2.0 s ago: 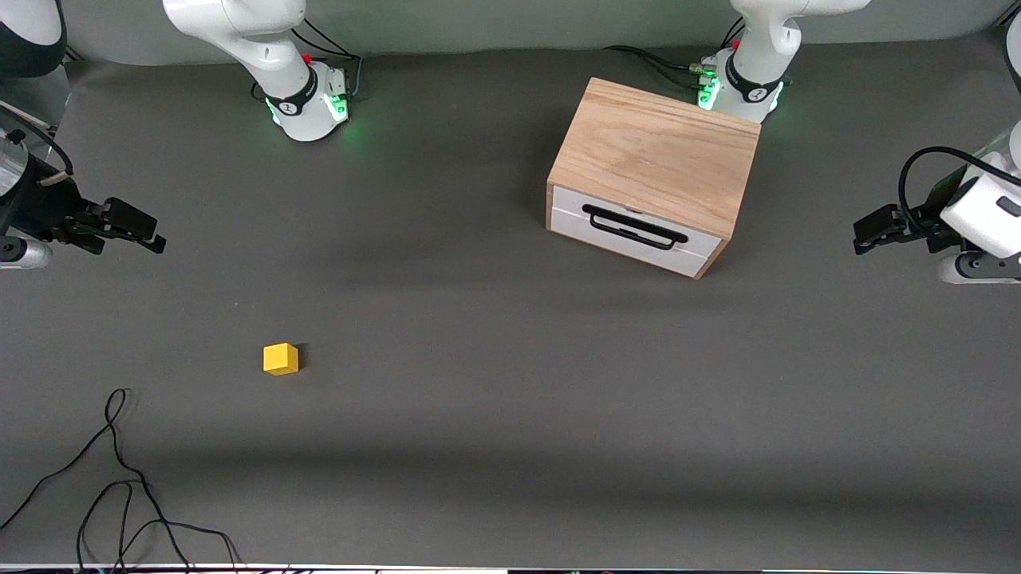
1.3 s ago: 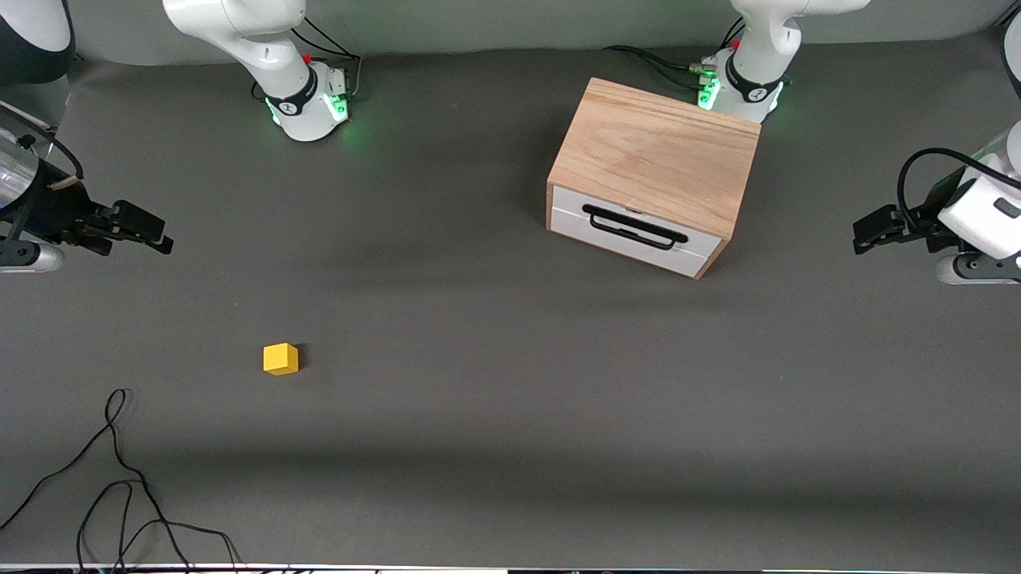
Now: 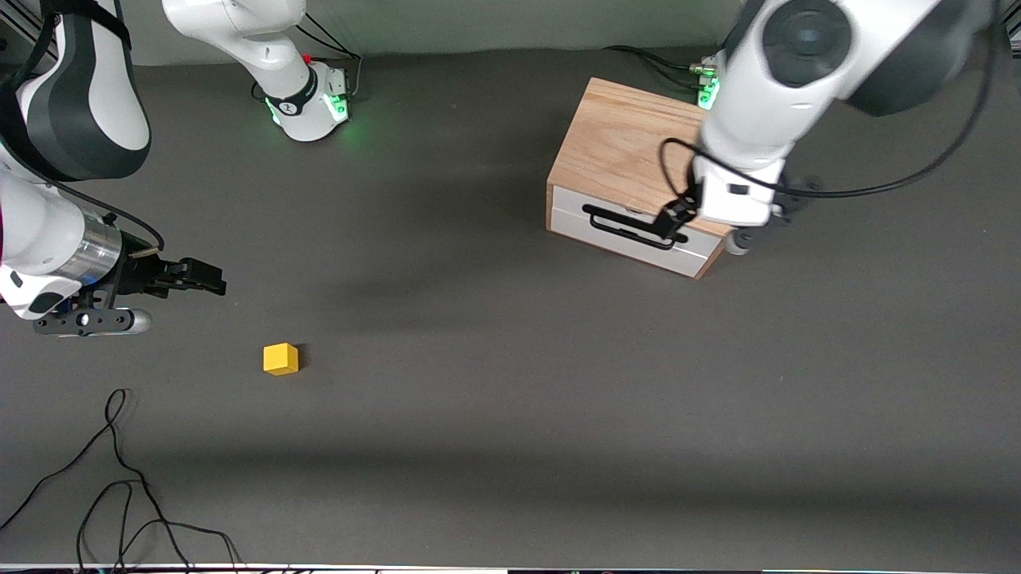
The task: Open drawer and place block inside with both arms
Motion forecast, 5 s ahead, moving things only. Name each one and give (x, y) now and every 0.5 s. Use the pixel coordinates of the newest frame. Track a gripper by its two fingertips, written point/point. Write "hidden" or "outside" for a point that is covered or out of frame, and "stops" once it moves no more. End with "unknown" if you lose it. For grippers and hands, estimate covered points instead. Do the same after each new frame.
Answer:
wooden drawer with black handle: (649, 180) (649, 180) (649, 180) (649, 180) (649, 180) (649, 180) (649, 180) (649, 180) (647, 187) (642, 202) (636, 218)
robot's left gripper: (668, 233)/(714, 198) (638, 231)/(661, 181) (624, 231)/(642, 182) (619, 256)/(635, 212) (615, 263)/(632, 221) (614, 267)/(631, 226) (611, 272)/(629, 231) (610, 276)/(628, 235) (609, 286)/(627, 245) (604, 300)/(623, 259) (597, 317)/(617, 276)
robot's right gripper: (169, 292)/(222, 289) (168, 291)/(221, 289) (166, 291)/(220, 288) (161, 292)/(215, 289) (181, 312)/(231, 310) (219, 335)/(265, 331) (243, 350)/(286, 345) (256, 356)/(297, 351) (260, 359)/(300, 354) (262, 361)/(294, 356) (263, 365)/(287, 362)

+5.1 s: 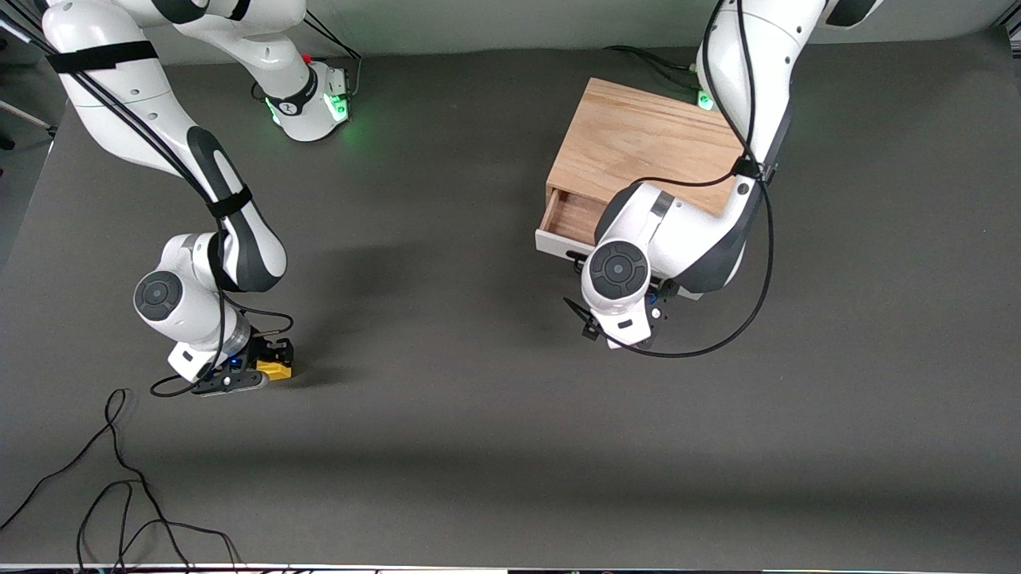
yellow block: (274, 365) (259, 368) (230, 351) (253, 328) (277, 305) (290, 292) hidden hidden hidden (571, 293) (563, 325)
wooden drawer with black handle: (635, 222) (630, 236) (624, 255) (624, 264) (624, 272) (624, 277) (624, 277) (624, 278) (624, 279) (624, 281) (624, 295)
robot's left gripper: (595, 323)/(615, 282) (591, 339)/(611, 298) (584, 363)/(604, 322) (588, 382)/(609, 340) (588, 384)/(609, 342) (700, 399)/(726, 353) (808, 354)/(850, 316) (849, 324)/(901, 296) (855, 318)/(911, 294) (859, 309)/(919, 291) (860, 305)/(920, 288)
robot's right gripper: (262, 367)/(286, 363) (248, 371)/(273, 367) (217, 351)/(246, 346) (222, 305)/(256, 301) (251, 297)/(285, 296) (308, 284)/(341, 283) (478, 241)/(512, 238) (561, 242)/(591, 241) (570, 255)/(596, 257) (564, 253)/(603, 258) (565, 251)/(612, 257)

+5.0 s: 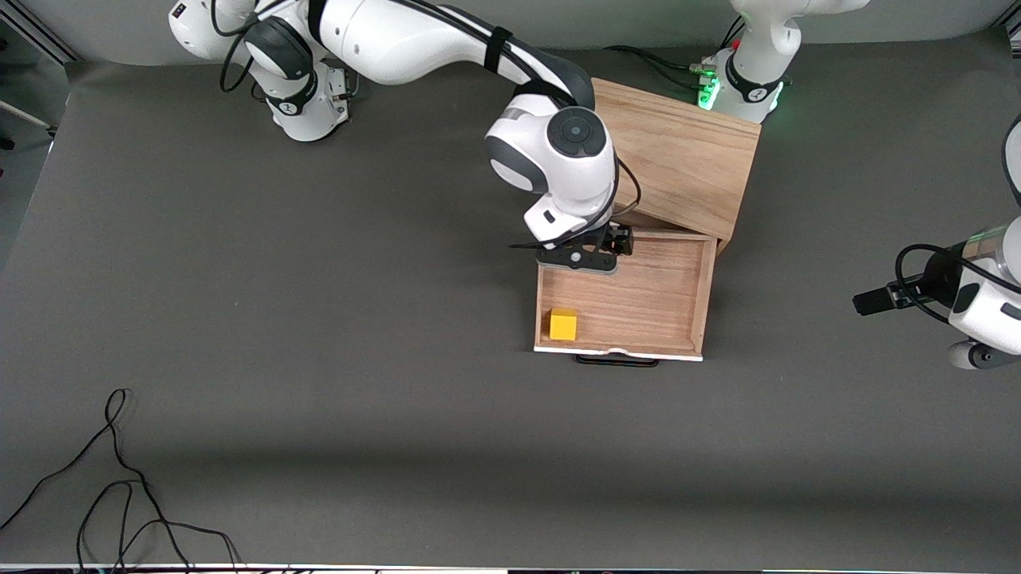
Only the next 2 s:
robot's left gripper: (860, 305)/(920, 288) (862, 308)/(923, 292) (874, 299)/(939, 289) (867, 293)/(933, 286) (870, 276)/(937, 271)
robot's right gripper: (565, 251)/(612, 257) (510, 255)/(564, 262) (375, 286)/(432, 299) (189, 300)/(246, 306) (101, 265)/(158, 268)

